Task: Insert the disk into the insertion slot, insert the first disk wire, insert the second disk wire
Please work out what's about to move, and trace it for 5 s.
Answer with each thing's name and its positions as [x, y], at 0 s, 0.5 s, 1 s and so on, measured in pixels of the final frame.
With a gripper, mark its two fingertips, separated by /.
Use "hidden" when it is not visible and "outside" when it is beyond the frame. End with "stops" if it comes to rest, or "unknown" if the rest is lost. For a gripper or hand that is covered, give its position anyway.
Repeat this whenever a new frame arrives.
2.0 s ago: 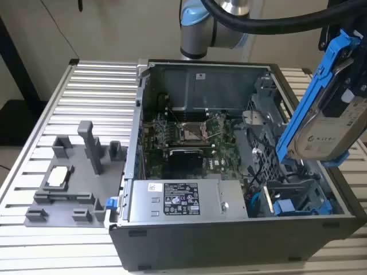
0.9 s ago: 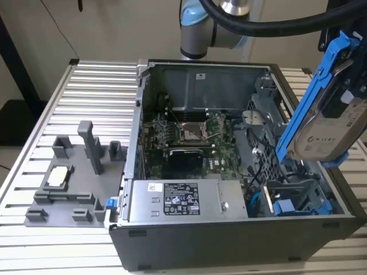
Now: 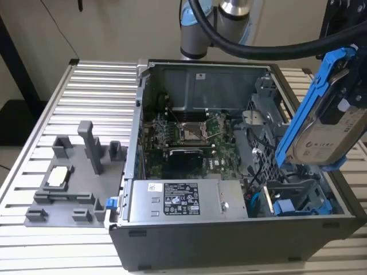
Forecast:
hard disk in blue caddy: [337, 115] [335, 120] [332, 125] [329, 130] [327, 135] [324, 140] [322, 144] [321, 148] [319, 151] [317, 154] [315, 156]
black two-finger gripper: [329, 121]/[325, 111] [327, 127]/[323, 116] [325, 132]/[321, 121] [324, 138]/[320, 127] [322, 143]/[318, 132] [320, 147]/[316, 136] [318, 152]/[314, 142] [317, 155]/[313, 145] [316, 159]/[312, 149] [313, 161]/[309, 151] [311, 162]/[307, 153]

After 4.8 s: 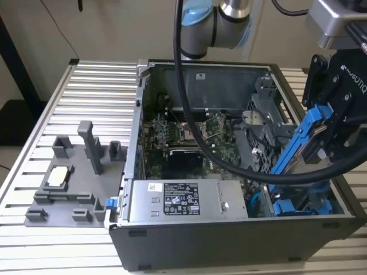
hard disk in blue caddy: [315, 155] [314, 157] [313, 158] [314, 159] [313, 160] [313, 162] [311, 165] [308, 168] [307, 172] [305, 175] [305, 177]
black two-finger gripper: [311, 162]/[308, 152] [310, 163]/[307, 154] [309, 164]/[305, 154] [309, 165]/[305, 155] [309, 166]/[305, 156] [309, 167]/[305, 158] [306, 170]/[302, 161] [303, 174]/[299, 164] [300, 177]/[297, 168] [298, 180]/[295, 171] [297, 182]/[294, 173]

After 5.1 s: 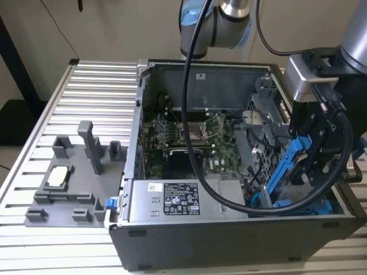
hard disk in blue caddy: [304, 177] [297, 188] [290, 199] [287, 204] stops
black two-finger gripper: [297, 182]/[294, 173] [298, 184]/[291, 169] [300, 185]/[289, 164] [302, 184]/[290, 161] [304, 181]/[293, 158] [307, 179]/[296, 156] [307, 177]/[297, 153] [307, 177]/[299, 149] [308, 177]/[302, 148] [311, 175]/[305, 147] [313, 174]/[307, 147]

